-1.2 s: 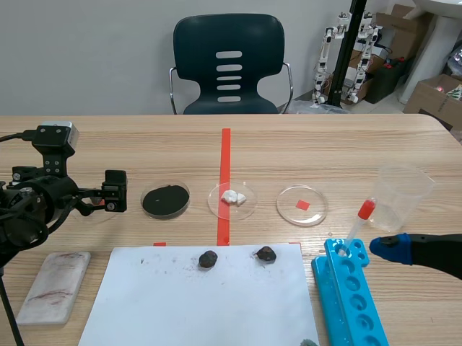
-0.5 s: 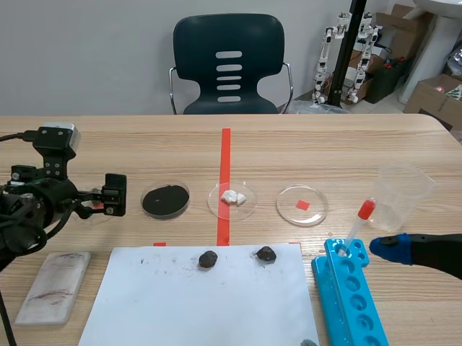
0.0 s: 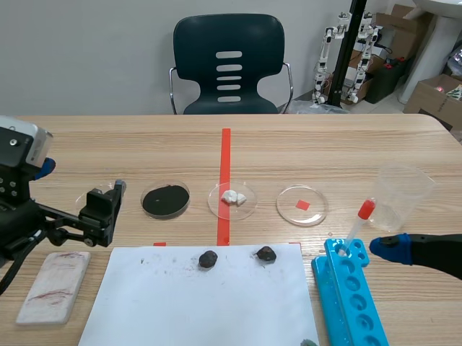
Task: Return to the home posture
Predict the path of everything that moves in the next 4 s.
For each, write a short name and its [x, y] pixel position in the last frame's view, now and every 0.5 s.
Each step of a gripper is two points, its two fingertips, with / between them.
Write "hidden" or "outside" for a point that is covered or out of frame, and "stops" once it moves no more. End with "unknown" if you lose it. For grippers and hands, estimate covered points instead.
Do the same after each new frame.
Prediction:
robot's left gripper: [53, 165]/[116, 182] [53, 182]/[134, 230] [49, 216]/[141, 279] [49, 211]/[141, 274] stops

